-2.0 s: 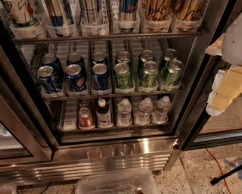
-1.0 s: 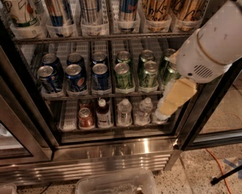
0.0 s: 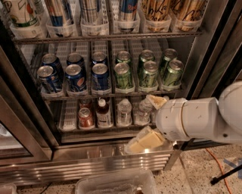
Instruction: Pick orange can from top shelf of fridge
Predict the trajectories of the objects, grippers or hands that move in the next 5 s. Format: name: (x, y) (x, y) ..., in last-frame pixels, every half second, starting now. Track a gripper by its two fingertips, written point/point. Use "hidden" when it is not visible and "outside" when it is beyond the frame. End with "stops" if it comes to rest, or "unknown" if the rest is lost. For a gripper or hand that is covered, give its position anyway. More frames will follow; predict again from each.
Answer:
robot gripper: (127, 150)/(148, 97) (122, 144)/(145, 91) (117, 136)/(147, 87) (120, 132)/(158, 95) (130, 130)/(175, 104) (125, 119)/(176, 93) (124, 115)/(177, 89) (124, 109)/(179, 85) (125, 101)/(181, 78) (126, 91)/(184, 70) (132, 83)/(192, 63)

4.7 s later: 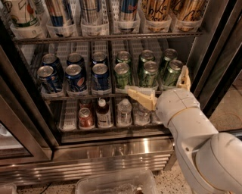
robot gripper: (126, 88)/(185, 67) (134, 82)/(195, 62) (140, 81)/(204, 60) (144, 78)/(211, 57) (149, 71)/(217, 51) (154, 64)/(223, 45) (155, 59)/(224, 41) (155, 55)/(225, 36) (165, 49)/(213, 36) (177, 42)/(198, 37) (175, 43)/(200, 36)

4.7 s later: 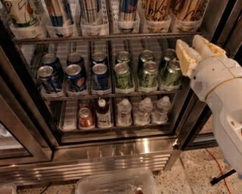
robot gripper: (179, 41)/(196, 37) (173, 43)/(202, 36) (171, 41)/(205, 33) (171, 37)/(207, 30) (171, 30)/(208, 23) (168, 27)/(205, 20) (168, 22)/(203, 16) (168, 17)/(203, 12) (168, 15)/(203, 11) (173, 10)/(207, 8) (173, 9)/(208, 7)

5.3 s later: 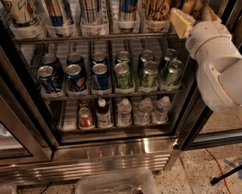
orange LaCroix can: (191, 11) (191, 11) (191, 11) (191, 11) (191, 11) (191, 11) (191, 10) (191, 10) (191, 10) (194, 5) (195, 3)
robot gripper: (173, 9)/(207, 7) (172, 9)/(207, 6) (171, 8)/(207, 6) (171, 8)/(207, 5) (170, 8)/(208, 6) (174, 7)/(206, 5) (176, 7)/(204, 5) (176, 7)/(204, 5) (176, 7)/(204, 5) (177, 1)/(207, 0) (179, 0)/(209, 0)

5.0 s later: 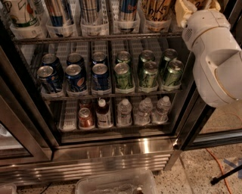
orange LaCroix can: (195, 3) (197, 6) (198, 9) (198, 12) (197, 9) (198, 8) (202, 14) (200, 16) (195, 19) (190, 27) (181, 35)
orange LaCroix can: (181, 2) (181, 2) (181, 3) (181, 3) (181, 3) (182, 3) (185, 5) (185, 6) (186, 7) (188, 8) (189, 10)
robot gripper: (179, 0)/(209, 0) (181, 2)/(212, 1) (183, 5)/(216, 2) (181, 8)/(215, 5) (180, 5)/(214, 2) (181, 5)/(215, 2) (185, 10)/(221, 6) (184, 14)/(220, 9) (180, 23)/(214, 13) (175, 32)/(208, 20) (167, 45)/(197, 28)

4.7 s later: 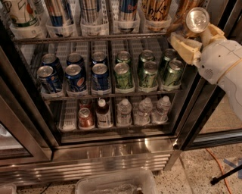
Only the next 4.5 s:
orange LaCroix can: (187, 29) (179, 38) (176, 47) (177, 57) (178, 66) (174, 74) (170, 81) (163, 93) (152, 106) (145, 111)
robot gripper: (172, 36)/(204, 23) (164, 49)/(194, 31) (163, 60)/(190, 38) (166, 71)/(189, 46) (169, 81)/(189, 53) (167, 89)/(185, 59) (164, 97)/(181, 64) (159, 110)/(174, 74) (148, 122)/(160, 86) (141, 128)/(151, 91)

